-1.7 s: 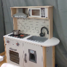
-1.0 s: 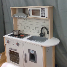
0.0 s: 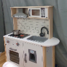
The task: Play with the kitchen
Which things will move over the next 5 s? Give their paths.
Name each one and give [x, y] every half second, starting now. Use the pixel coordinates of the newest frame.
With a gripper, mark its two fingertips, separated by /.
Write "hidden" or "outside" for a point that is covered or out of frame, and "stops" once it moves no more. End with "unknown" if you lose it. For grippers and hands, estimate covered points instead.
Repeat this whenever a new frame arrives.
gripper: outside/[1, 52] outside/[1, 51] outside/[0, 50] outside/[0, 51] outside/[0, 50] outside/[1, 49] [2, 42]/[4, 47] [4, 40]/[6, 46] [4, 39]/[6, 45] [6, 39]/[8, 45] [7, 39]/[9, 44]

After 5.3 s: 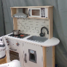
gripper: [8, 42]/[8, 42] [8, 41]/[8, 41] [8, 42]/[8, 42] [8, 42]/[8, 42] [8, 42]/[8, 42] [8, 42]/[8, 42] [8, 42]/[8, 42] [8, 42]/[8, 42] [8, 42]/[8, 42] [6, 42]/[10, 42] [6, 41]/[10, 42]

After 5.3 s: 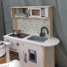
gripper: [8, 41]/[8, 41] [7, 41]/[9, 42] [6, 41]/[10, 42] [3, 41]/[7, 43] [1, 42]/[5, 43] outside/[3, 44] outside/[3, 43] outside/[3, 40] outside/[4, 37] [1, 32]/[5, 33] [3, 29]/[7, 30]

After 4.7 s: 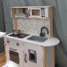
gripper: [2, 31]/[6, 32] [4, 28]/[8, 29] [6, 25]/[10, 25] [8, 22]/[13, 22] [11, 19]/[16, 19] [14, 17]/[19, 17] [17, 15]/[22, 16] [21, 14]/[26, 15] [25, 14]/[30, 15] [27, 16]/[32, 16] [27, 14]/[32, 15]

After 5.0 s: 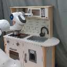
gripper: [27, 14]/[32, 15] [28, 14]/[32, 15] [30, 15]/[30, 15] [28, 15]/[28, 15] [28, 15]/[28, 15] [27, 15]/[27, 15] [27, 16]/[27, 16] [24, 14]/[27, 14] [21, 13]/[27, 13] [17, 8]/[23, 8] [14, 8]/[19, 8]

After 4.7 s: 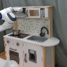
gripper: [15, 8]/[21, 8] [13, 8]/[19, 8] [13, 8]/[18, 9] [13, 8]/[18, 9] [12, 8]/[17, 10] [11, 8]/[16, 10] [10, 8]/[15, 11] [9, 8]/[14, 11] [9, 8]/[14, 12] [9, 9]/[14, 13] [10, 9]/[14, 14]

